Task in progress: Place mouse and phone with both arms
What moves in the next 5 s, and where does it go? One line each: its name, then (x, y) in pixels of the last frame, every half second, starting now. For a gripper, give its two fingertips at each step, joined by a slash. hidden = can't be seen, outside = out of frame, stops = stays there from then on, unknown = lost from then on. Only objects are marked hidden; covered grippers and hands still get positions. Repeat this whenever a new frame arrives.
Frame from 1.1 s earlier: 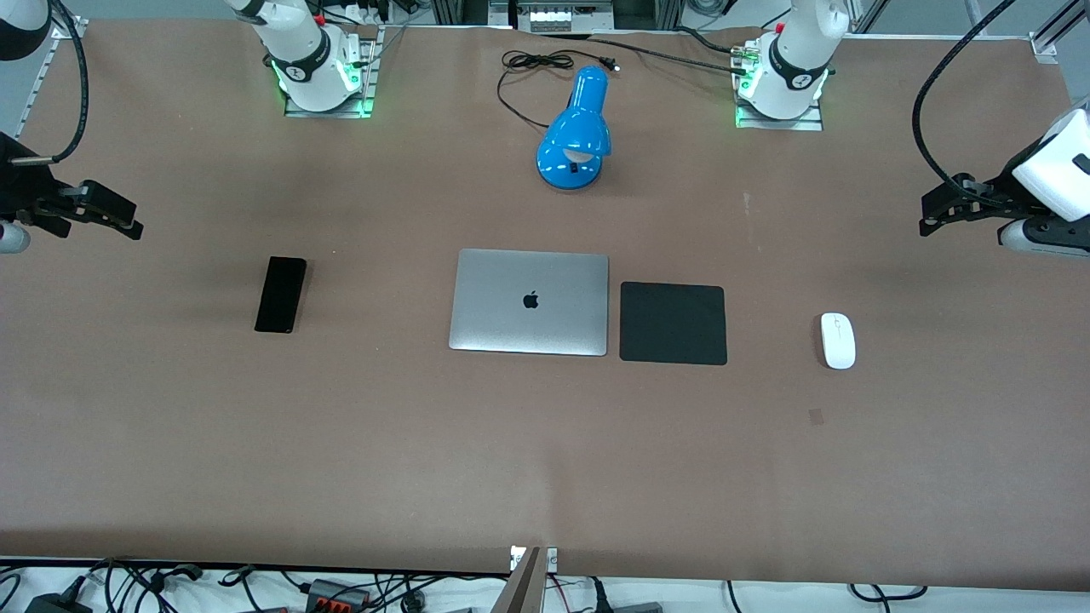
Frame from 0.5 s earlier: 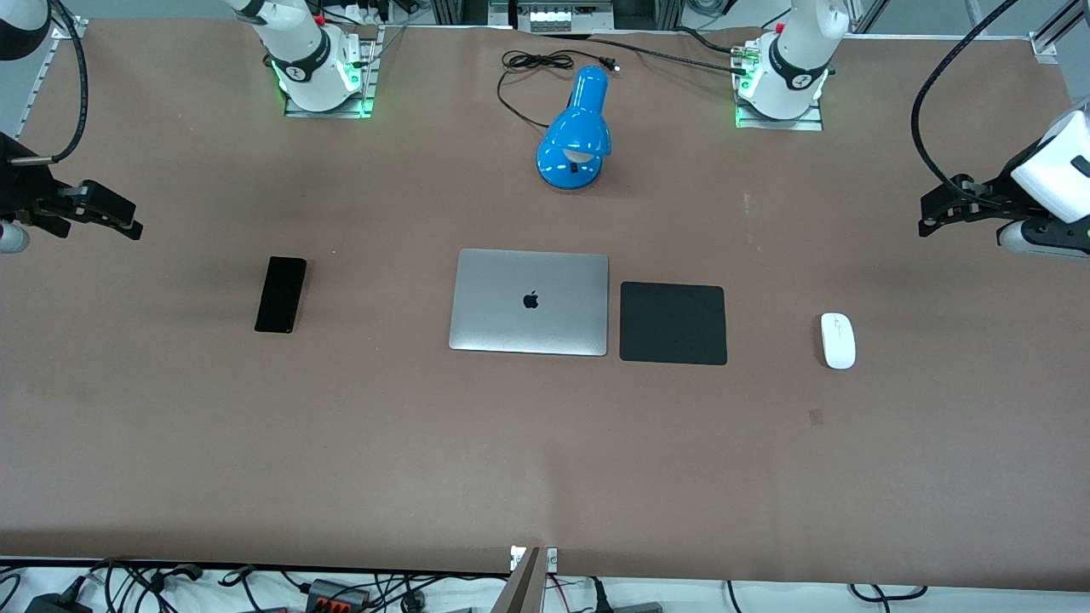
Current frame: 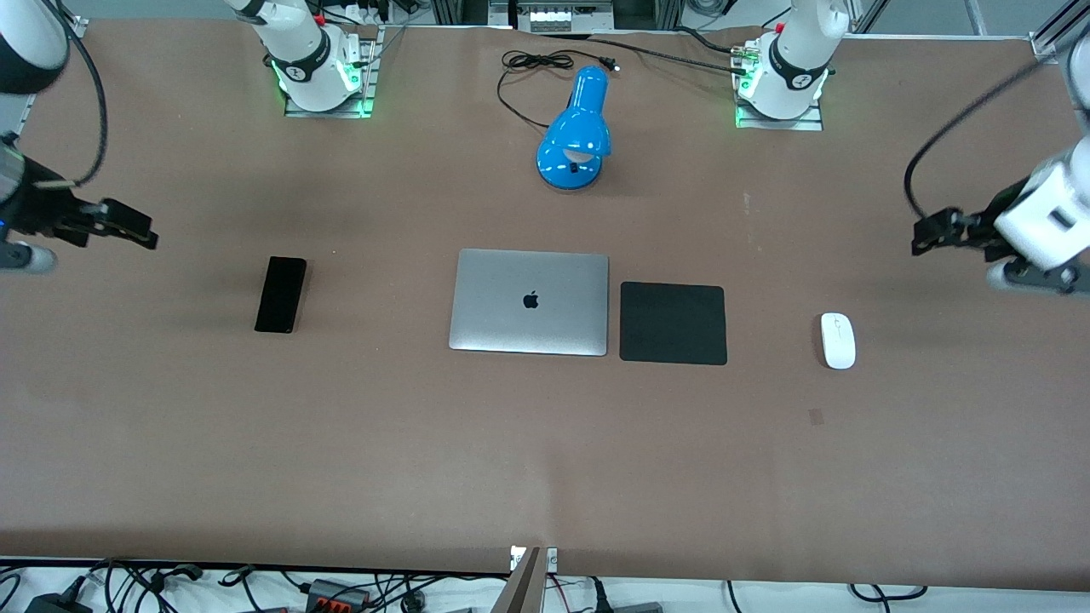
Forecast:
black smartphone: (281, 295) (281, 295) (281, 295) (281, 295) (281, 295) (279, 294) (277, 293) (277, 292) (308, 291) (356, 290) (396, 295)
white computer mouse: (838, 341) (838, 341) (838, 341) (838, 341) (837, 343) (790, 338) (708, 328) (680, 324) stops
robot's left gripper: (915, 250)/(982, 256) (863, 322)/(917, 325) (831, 347)/(878, 350) (816, 347)/(860, 350) (822, 351)/(851, 353) (787, 354)/(818, 356) (671, 339)/(699, 339) (663, 332)/(694, 332) (665, 342)/(709, 342) (758, 347)/(812, 348) (852, 303)/(917, 312)
robot's right gripper: (91, 243)/(154, 244) (154, 285)/(208, 287) (217, 292)/(263, 294) (250, 291)/(292, 296) (262, 287)/(302, 295) (260, 287)/(301, 295) (258, 285)/(297, 296) (262, 284)/(293, 293) (276, 279)/(308, 287) (340, 285)/(375, 285) (380, 287)/(413, 294)

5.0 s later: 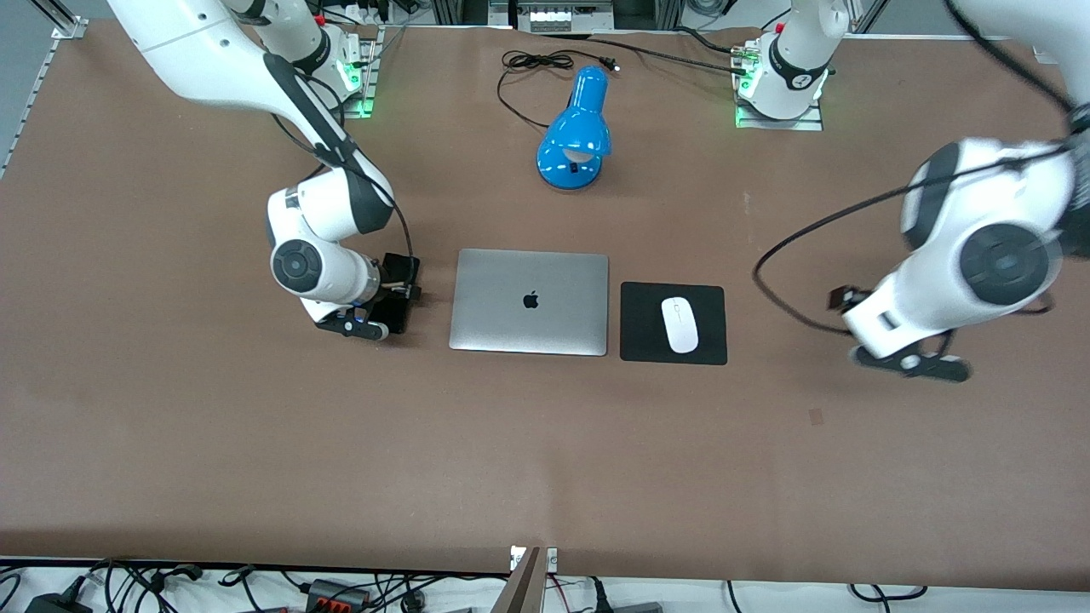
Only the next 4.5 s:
robot's left gripper: (845, 308)/(909, 317) (925, 238)/(994, 240) (914, 212)/(982, 214) (906, 211)/(974, 213) (909, 215)/(977, 216) (905, 216)/(973, 218) (903, 211)/(971, 213) stops
robot's right gripper: (378, 286)/(412, 293) (395, 288)/(428, 296) (392, 294)/(433, 303) (328, 299)/(379, 311) (194, 313)/(255, 321) (45, 303)/(120, 303) (34, 276)/(108, 277) (59, 261)/(129, 261) (79, 230)/(146, 230) (69, 209)/(137, 209)

